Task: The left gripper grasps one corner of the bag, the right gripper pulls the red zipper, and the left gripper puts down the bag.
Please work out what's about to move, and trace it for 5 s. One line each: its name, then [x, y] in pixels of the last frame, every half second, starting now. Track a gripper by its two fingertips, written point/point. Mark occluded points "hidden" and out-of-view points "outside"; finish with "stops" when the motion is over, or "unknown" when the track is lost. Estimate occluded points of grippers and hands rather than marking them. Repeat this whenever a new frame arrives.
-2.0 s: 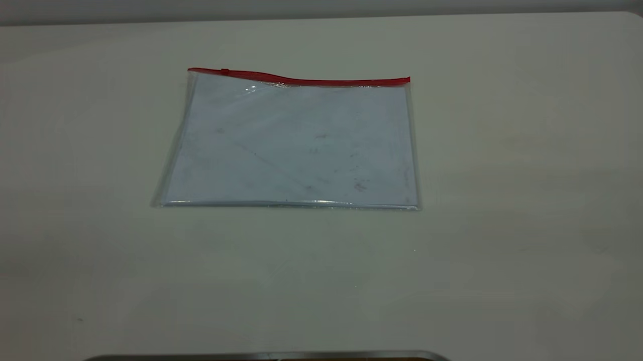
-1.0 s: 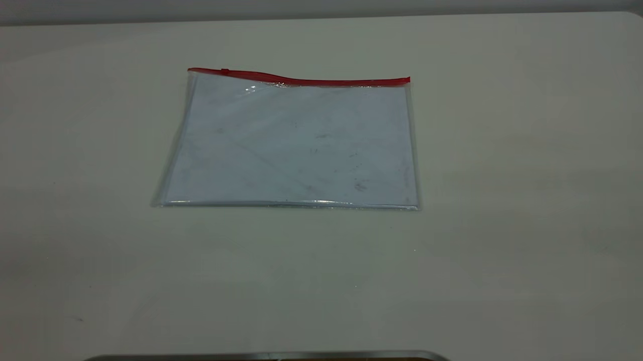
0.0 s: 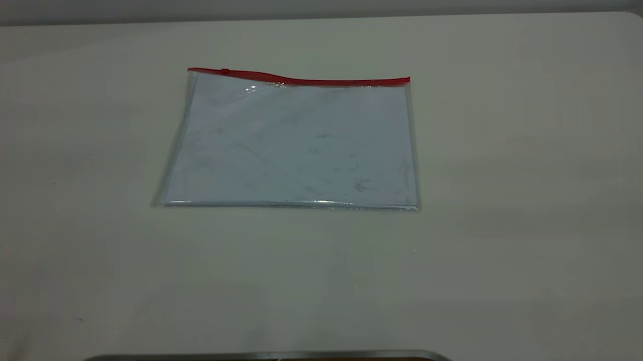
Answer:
clear plastic bag with red zipper: [294, 142] [294, 142] [294, 142] [294, 142] [294, 142] [295, 142] [296, 142] [303, 141] [322, 135] [335, 153] [345, 176]
robot's left gripper: outside outside [96, 51]/[136, 45] [153, 60]/[185, 55] [180, 83]/[208, 77] [193, 88]/[220, 83] [196, 91]/[222, 84] [227, 89]/[232, 88] [262, 46]/[263, 48] [293, 74]/[292, 77] [313, 87]/[313, 90]
robot's right gripper: outside outside outside outside outside outside outside outside outside [512, 34]/[543, 16] [395, 73]/[416, 52]

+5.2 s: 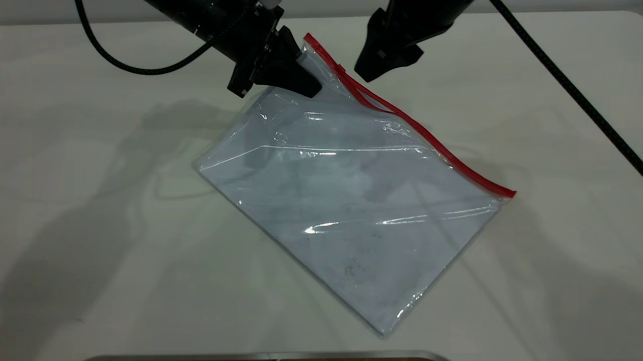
clear plastic bag with red zipper: [351, 188] [352, 188] [354, 188] [356, 188] [361, 180] [364, 168] [355, 158] [349, 164] [328, 168] [324, 174] [325, 175]
robot's left gripper: [321, 90]/[320, 93] [324, 88]/[323, 90] [326, 86]/[325, 89] [329, 82]/[329, 84] [339, 71]/[338, 73] [345, 57]/[344, 59] [315, 45]/[315, 47] [294, 69]/[294, 71] [281, 71]/[282, 75] [259, 37]/[270, 57] outside
robot's right gripper: [363, 70]/[382, 47] [329, 72]/[348, 51] [323, 65]/[341, 48] [333, 56]/[335, 55] [363, 65]/[364, 65] [406, 86]/[407, 85] [477, 129]/[478, 128] [516, 155]/[518, 154] [504, 145]/[513, 139] [481, 85]/[505, 69] outside

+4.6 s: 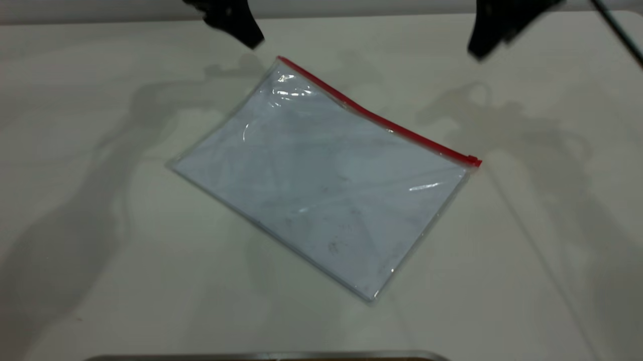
robot's left gripper: [246, 23]/[262, 41] outside outside outside outside outside outside outside outside outside outside
robot's right gripper: [479, 52]/[504, 36] outside outside outside outside outside outside outside stops

